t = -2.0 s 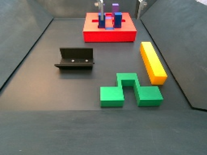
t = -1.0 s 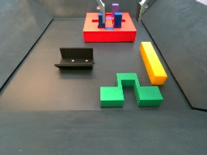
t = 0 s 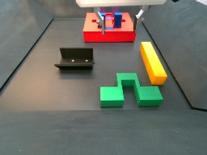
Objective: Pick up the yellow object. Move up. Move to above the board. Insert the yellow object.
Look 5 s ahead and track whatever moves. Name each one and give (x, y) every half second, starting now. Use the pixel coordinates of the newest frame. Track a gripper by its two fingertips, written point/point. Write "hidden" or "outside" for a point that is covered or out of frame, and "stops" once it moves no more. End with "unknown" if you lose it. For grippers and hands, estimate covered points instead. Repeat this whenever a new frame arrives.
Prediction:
yellow bar: (153, 62) (153, 62) (153, 62) (153, 62) (153, 62) (153, 62) (153, 62) (157, 61) (157, 62) (159, 56) (162, 49)
gripper: (103, 32)/(133, 31) (120, 44)/(145, 42) (136, 48)/(160, 47) (137, 53)/(160, 53) (141, 58)/(163, 57) (142, 61)/(164, 60) (143, 62)/(165, 61) (149, 60)/(159, 60) (149, 61)/(158, 61) (149, 63)/(159, 62) (151, 54)/(161, 53)

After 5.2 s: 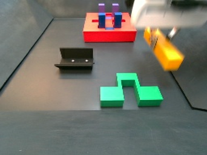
yellow bar: (163, 47) hidden hidden hidden hidden hidden hidden hidden (103, 0) (106, 2) (108, 4)
gripper: (153, 47)/(164, 47) outside outside outside outside outside outside outside outside (103, 0)/(112, 0) (102, 3)/(110, 3)

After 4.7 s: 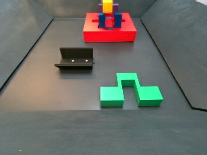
yellow bar: (108, 3) (107, 5) (108, 6) (109, 5) (110, 6) (109, 7) (109, 10) (109, 13) (109, 16) (109, 18) (109, 18)
gripper: (102, 1)/(111, 1) (103, 4)/(111, 4) (103, 7)/(111, 6) (104, 6)/(112, 6) (105, 7)/(113, 6) (103, 8)/(111, 7) (104, 11)/(112, 11) (104, 18)/(112, 18) stops

